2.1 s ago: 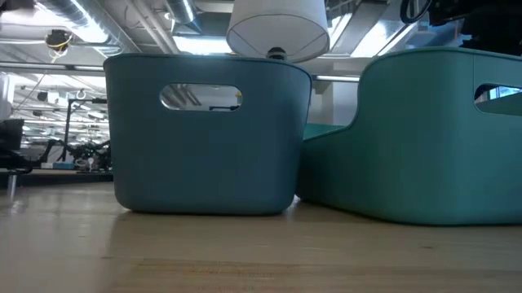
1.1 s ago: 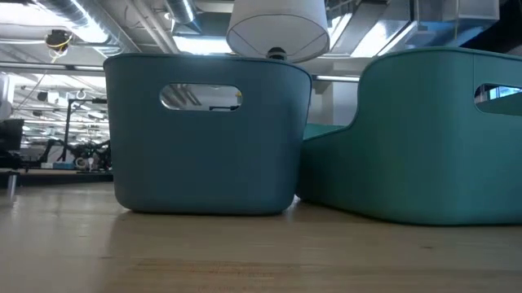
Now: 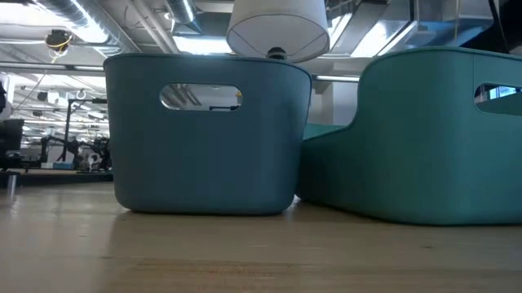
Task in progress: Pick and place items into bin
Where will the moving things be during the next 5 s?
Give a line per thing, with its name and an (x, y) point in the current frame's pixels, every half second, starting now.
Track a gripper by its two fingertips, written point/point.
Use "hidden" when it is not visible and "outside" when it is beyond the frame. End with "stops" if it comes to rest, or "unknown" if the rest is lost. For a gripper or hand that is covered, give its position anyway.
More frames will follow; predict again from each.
coiled white cable with plug: hidden hidden hidden hidden hidden hidden hidden (382, 96) (379, 83) (383, 61) (397, 63)
right gripper: outside outside outside outside outside outside outside (395, 91)/(408, 93) (385, 72)/(398, 74) (380, 44)/(393, 47) (392, 49)/(407, 52)

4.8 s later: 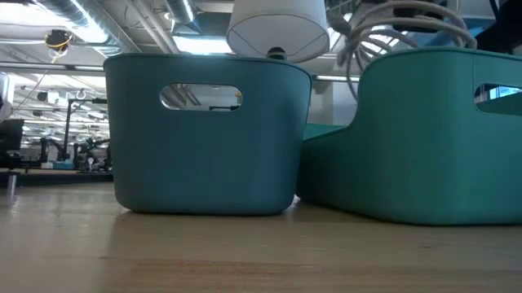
coiled white cable with plug: (404, 47) (389, 81) (375, 116) (360, 150) stops
right gripper: (396, 31)/(409, 34) (387, 71)/(403, 73) (377, 110)/(397, 112) (367, 150)/(391, 151) (359, 123)/(389, 124) outside outside outside outside outside outside

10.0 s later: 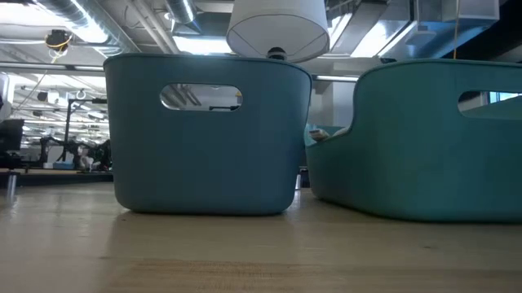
green plastic bin: (427, 142) (427, 142) (427, 142) (427, 142) (427, 142) (423, 141) (415, 140) stops
coiled white cable: hidden hidden hidden hidden hidden hidden (475, 26) (359, 57) (374, 112) hidden hidden
right gripper: outside outside outside outside outside outside outside (342, 46)/(351, 46) (354, 99)/(365, 99) (348, 133)/(372, 133) outside

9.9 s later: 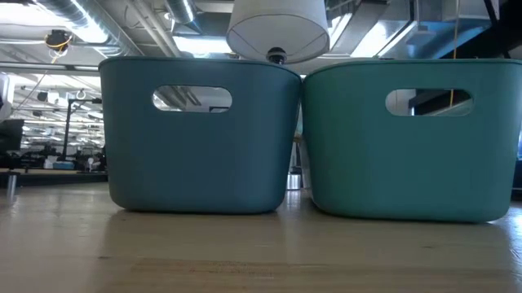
blue plastic bin: (199, 135) (199, 135) (199, 135) (199, 135) (199, 135) (199, 135) (199, 135) (199, 135) (203, 130) (215, 127) (227, 135)
left gripper: outside outside outside outside outside outside (217, 114)/(233, 109) (197, 129)/(215, 126) (185, 133)/(203, 131) (194, 128)/(208, 125) (204, 130)/(223, 127)

